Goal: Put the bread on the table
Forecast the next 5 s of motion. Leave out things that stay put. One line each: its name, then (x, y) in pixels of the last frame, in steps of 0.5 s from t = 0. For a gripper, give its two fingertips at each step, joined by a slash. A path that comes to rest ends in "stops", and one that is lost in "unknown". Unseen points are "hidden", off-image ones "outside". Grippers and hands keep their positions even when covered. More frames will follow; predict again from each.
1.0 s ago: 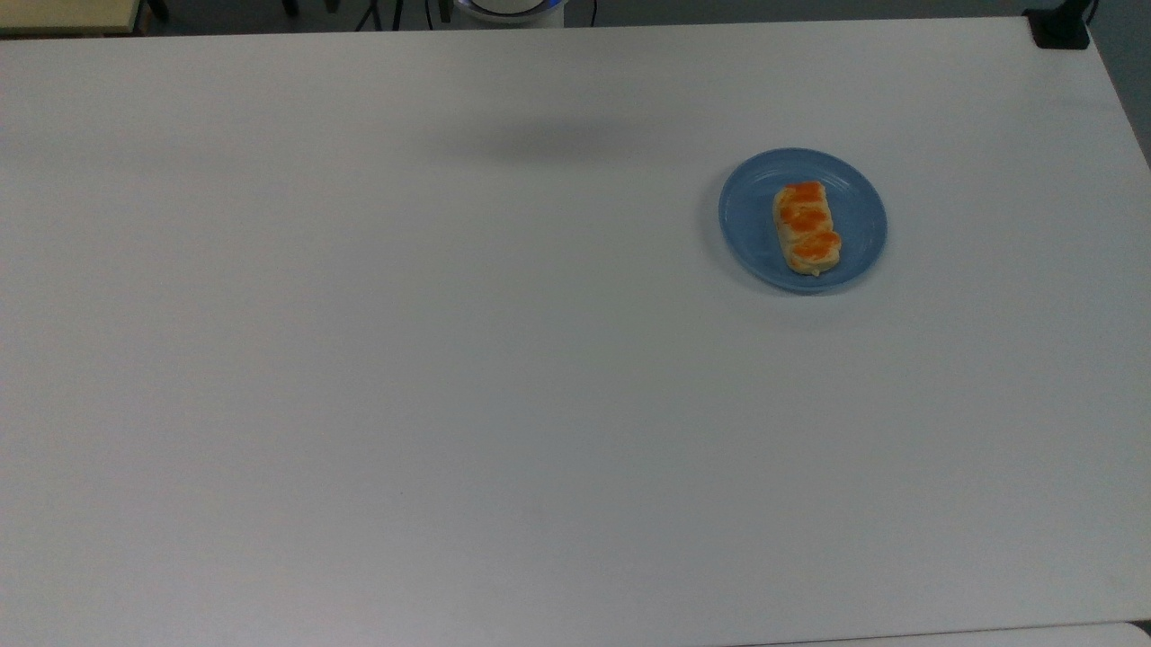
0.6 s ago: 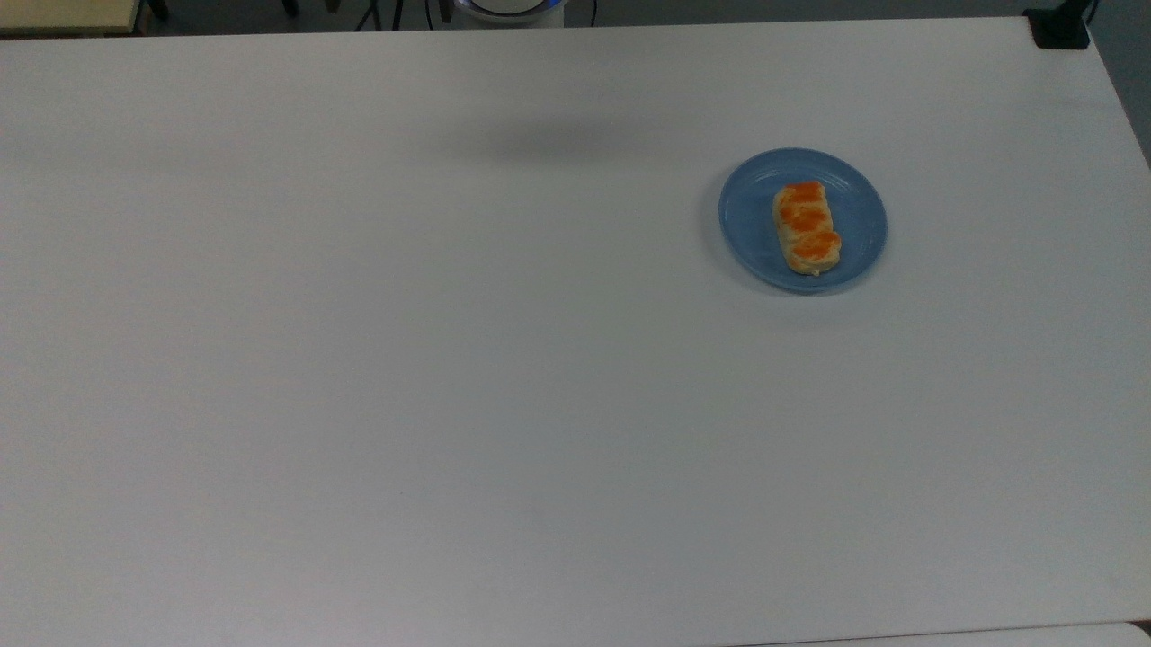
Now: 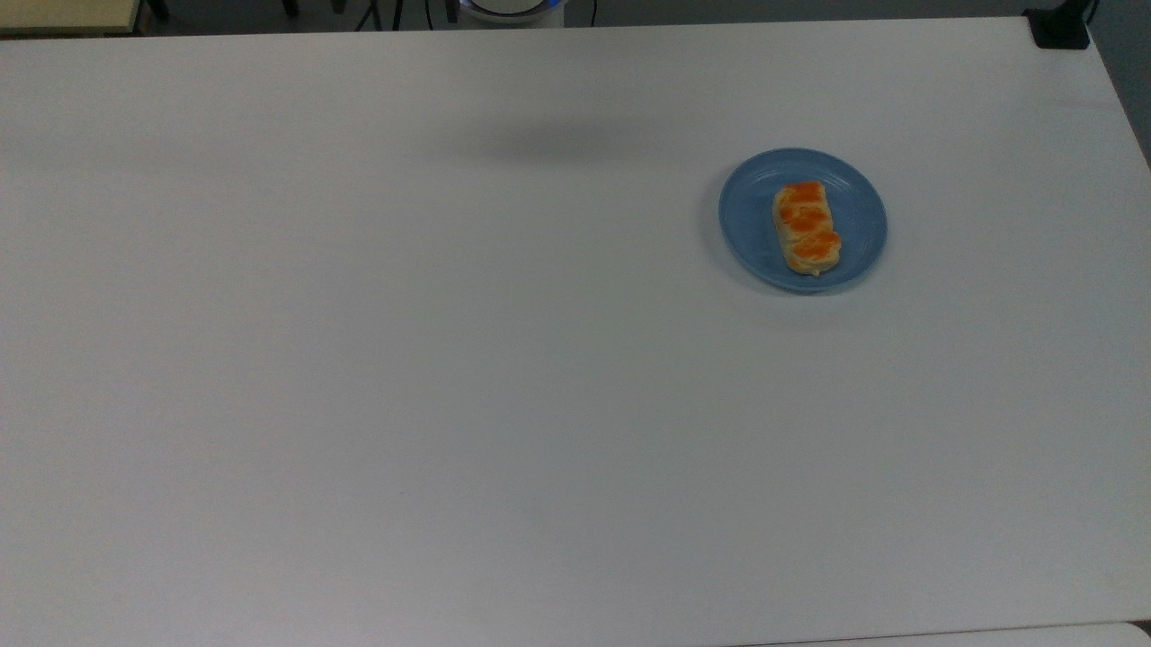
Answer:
golden bread roll: (808, 226) (808, 226) (808, 226) (808, 226) (808, 226) (808, 226) (808, 226) (808, 226) (808, 222) (690, 242) (488, 270)
black two-finger gripper: (340, 13)/(451, 22) (358, 16)/(471, 24) (433, 32)/(544, 31) (580, 80)/(681, 71) (716, 149)/(808, 144) (776, 188)/(863, 183) (775, 202)/(860, 197) (767, 221)/(836, 215) (772, 215)/(831, 208) (655, 231)/(717, 228) (453, 258)/(518, 256)

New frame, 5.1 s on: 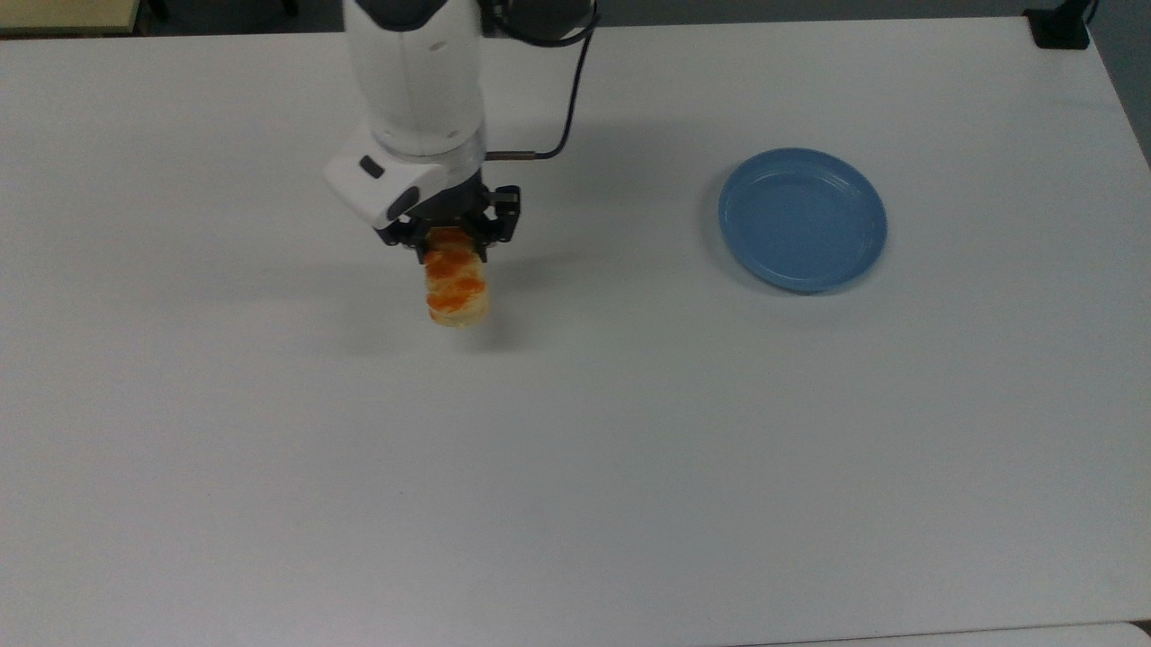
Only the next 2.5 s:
golden bread roll: (455, 275) (399, 284) stops
black two-finger gripper: (421, 262)/(486, 261) (365, 272)/(427, 268) (349, 276)/(417, 274) (314, 245)/(404, 247) (302, 136)/(404, 149) (315, 43)/(421, 63)

